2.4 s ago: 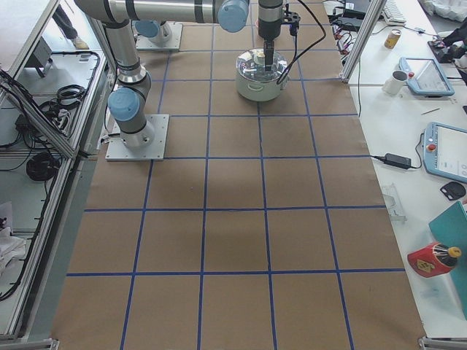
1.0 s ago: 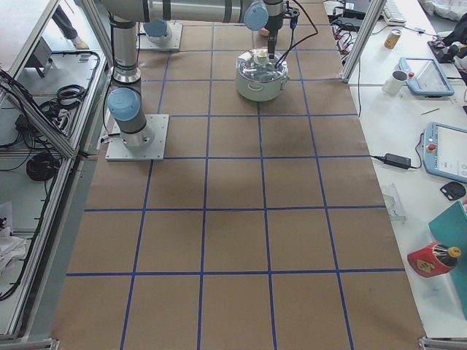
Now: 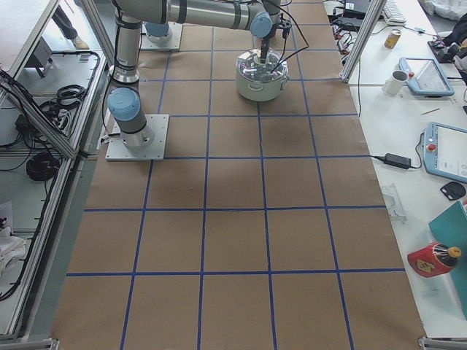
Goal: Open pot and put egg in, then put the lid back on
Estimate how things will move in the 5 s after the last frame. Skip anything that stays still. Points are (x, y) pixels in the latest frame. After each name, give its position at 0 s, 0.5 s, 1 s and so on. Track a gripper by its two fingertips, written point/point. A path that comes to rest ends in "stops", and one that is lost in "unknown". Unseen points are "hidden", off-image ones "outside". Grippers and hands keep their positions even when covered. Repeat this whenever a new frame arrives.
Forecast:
glass pot lid: (261, 64) (262, 63) (262, 62) (266, 63) (273, 68) (274, 80) (275, 92) (275, 98) (276, 99) (276, 101) (275, 103)
right gripper: (263, 63)/(263, 58) (263, 62)/(263, 57) (263, 61)/(263, 57) (268, 61)/(267, 58) (276, 65)/(274, 62) (278, 76)/(274, 72) (279, 88)/(274, 83) (281, 93)/(275, 89) (281, 94)/(275, 90) (280, 97)/(274, 92) (280, 100)/(274, 94)

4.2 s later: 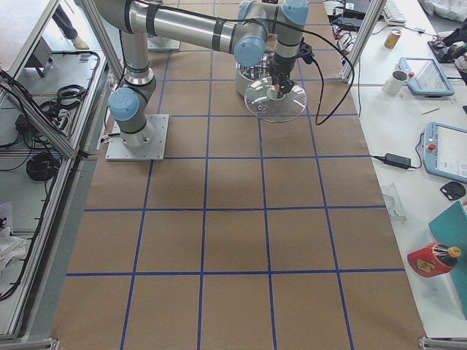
glass pot lid: (276, 100) (275, 102) (275, 103) (275, 104) (275, 105) (274, 105) (274, 105) (274, 106) (275, 99) (274, 90) (269, 77)
right gripper: (280, 96)/(274, 90) (280, 98)/(274, 93) (280, 100)/(274, 94) (280, 101)/(274, 95) (280, 101)/(274, 95) (279, 102)/(274, 96) (279, 102)/(274, 96) (279, 102)/(274, 96) (279, 95)/(274, 90) (277, 87)/(273, 82) (272, 74)/(269, 70)
left gripper: outside (260, 60)/(264, 59) (259, 63)/(263, 62) (255, 70)/(260, 69) (255, 72)/(260, 71) (255, 72)/(261, 70) (255, 69)/(262, 67) (255, 66)/(263, 63) outside outside outside

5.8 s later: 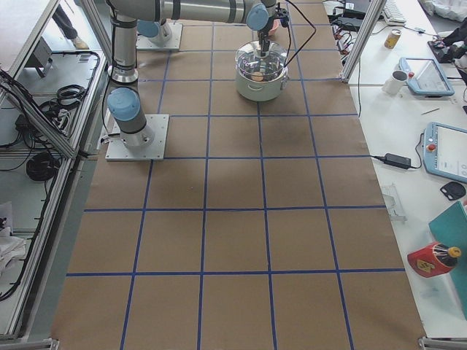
right gripper: (263, 55)/(263, 51) (262, 58)/(261, 54) (261, 60)/(260, 57) (262, 61)/(260, 57) (263, 61)/(261, 57) (265, 61)/(262, 58) (266, 61)/(262, 57) (267, 61)/(262, 56) (267, 62)/(263, 56) (267, 64)/(264, 58) (266, 66)/(266, 60)

